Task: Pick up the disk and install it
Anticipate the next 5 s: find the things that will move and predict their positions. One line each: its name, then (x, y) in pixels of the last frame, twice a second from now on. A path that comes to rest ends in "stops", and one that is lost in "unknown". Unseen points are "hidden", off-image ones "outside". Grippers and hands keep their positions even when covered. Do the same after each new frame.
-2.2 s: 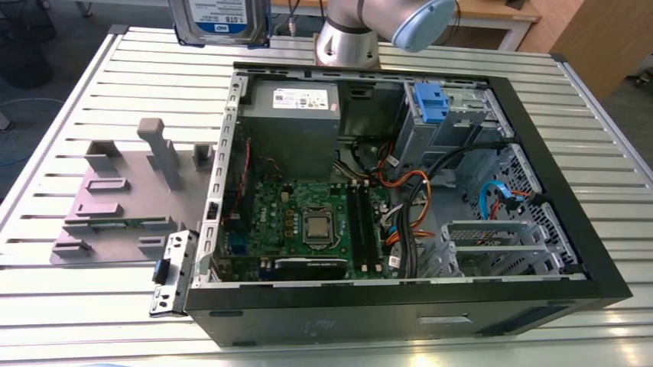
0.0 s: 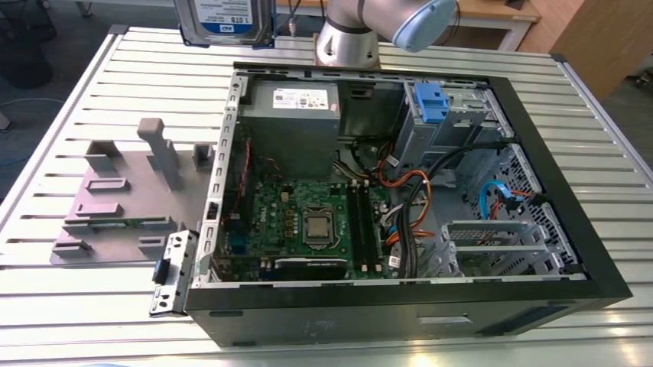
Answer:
hard disk drive in blue caddy: (225, 18) (226, 18) (228, 18) (229, 18) (230, 18) (232, 18) (234, 18) (236, 18) (238, 18) stops

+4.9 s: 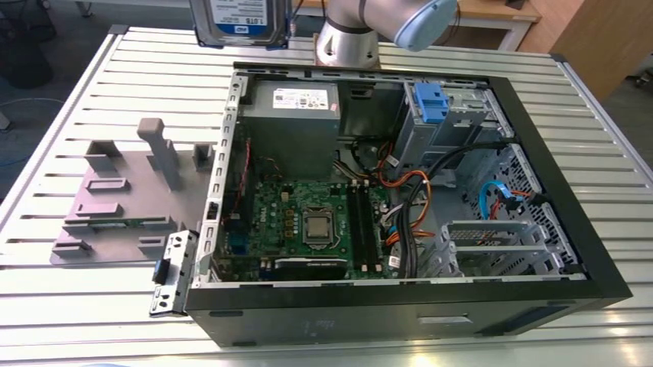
hard disk drive in blue caddy: (241, 18) (242, 18) (244, 18) (245, 18) (247, 19) (248, 19) (249, 19) (251, 19) stops

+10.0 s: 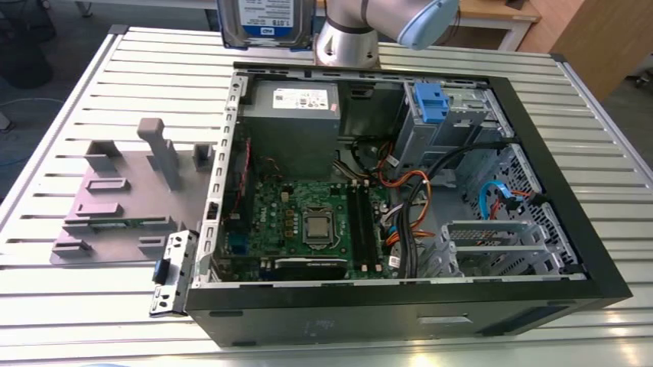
hard disk drive in blue caddy: (266, 19) (268, 19) (269, 19) (270, 20) (271, 20) (272, 20) (273, 20) (275, 20) (277, 20) stops

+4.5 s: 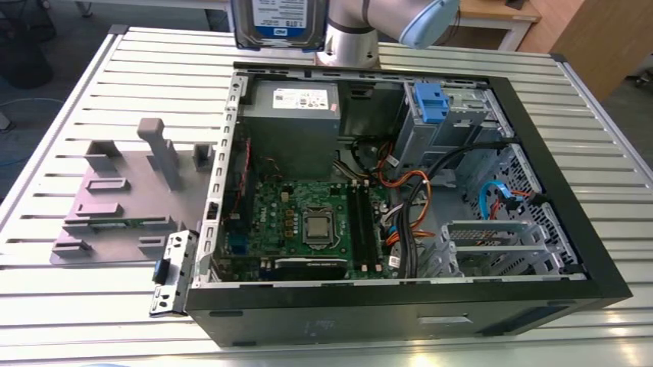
hard disk drive in blue caddy: (280, 20) (282, 21) (284, 21) (286, 21) (288, 21) (290, 21) (292, 22) (294, 22) (296, 22) stops

